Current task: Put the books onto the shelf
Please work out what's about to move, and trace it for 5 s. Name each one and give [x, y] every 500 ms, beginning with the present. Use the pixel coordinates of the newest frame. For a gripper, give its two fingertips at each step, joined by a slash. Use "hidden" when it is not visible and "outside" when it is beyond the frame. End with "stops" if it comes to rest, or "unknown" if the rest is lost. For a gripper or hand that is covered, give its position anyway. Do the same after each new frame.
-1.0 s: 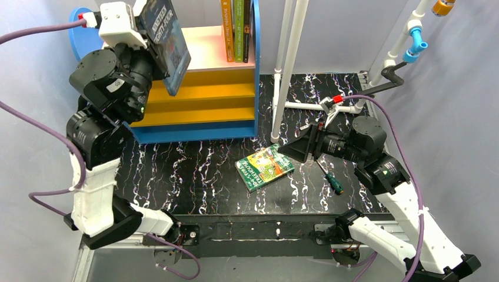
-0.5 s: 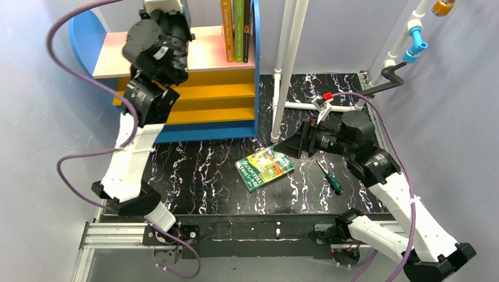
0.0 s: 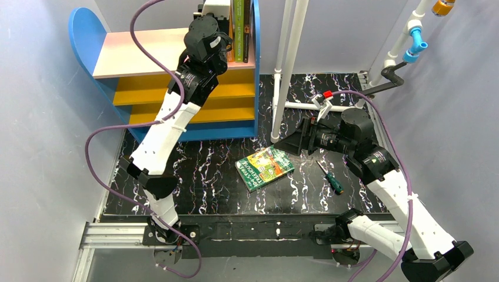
green Treehouse book: [264, 167] [264, 167] [264, 167] [264, 167] [264, 167] [264, 167] [264, 167] [264, 167] [259, 168] [253, 168] [246, 169]
robot's left gripper: [208, 17]/[213, 17] [210, 17]/[215, 17] [211, 17]/[218, 17] [200, 13]/[219, 12] [175, 3]/outside [174, 68]/[193, 69] [216, 149]/[234, 153] [229, 164]/[245, 168] [230, 169]/[246, 172] [212, 177]/[235, 175] [201, 193]/[223, 184]
robot's right gripper: [275, 144]/[284, 141] [275, 144]/[284, 141] [275, 144]/[284, 141] [275, 145]/[284, 142] [277, 142]/[287, 143] [285, 152]/[299, 159] [290, 162]/[303, 170] [284, 173]/[295, 182] [289, 158]/[300, 168] [270, 168]/[280, 173] [267, 166]/[279, 166]

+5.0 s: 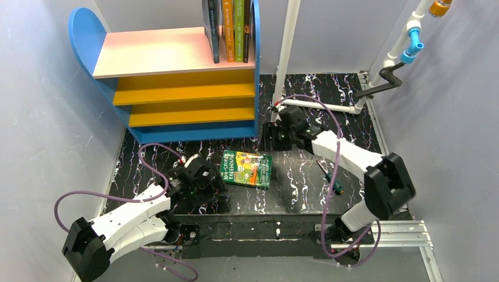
green Treehouse book: [246, 169] [246, 169] [246, 169] [246, 169] [242, 176] [237, 183] [233, 183] [230, 183] [240, 174] [250, 165] [248, 162]
robot's left gripper: [208, 199]/[227, 189] [213, 197]/[230, 186] [208, 195]/[224, 182] [206, 196]/[222, 183] [204, 197]/[221, 183] [213, 197]/[228, 184] [216, 195]/[231, 183] [214, 194]/[230, 183] [213, 179]/[230, 169] [224, 177]/[233, 166] [231, 168]/[235, 157]
robot's right gripper: [259, 149]/[272, 149] [256, 163]/[268, 161] [259, 171]/[271, 168] [256, 155]/[269, 151] [250, 187]/[262, 182] [247, 182]/[260, 181] [243, 182]/[247, 183] [240, 181]/[243, 181] [253, 166]/[255, 167] [263, 162]/[265, 163] [260, 158]/[261, 159]

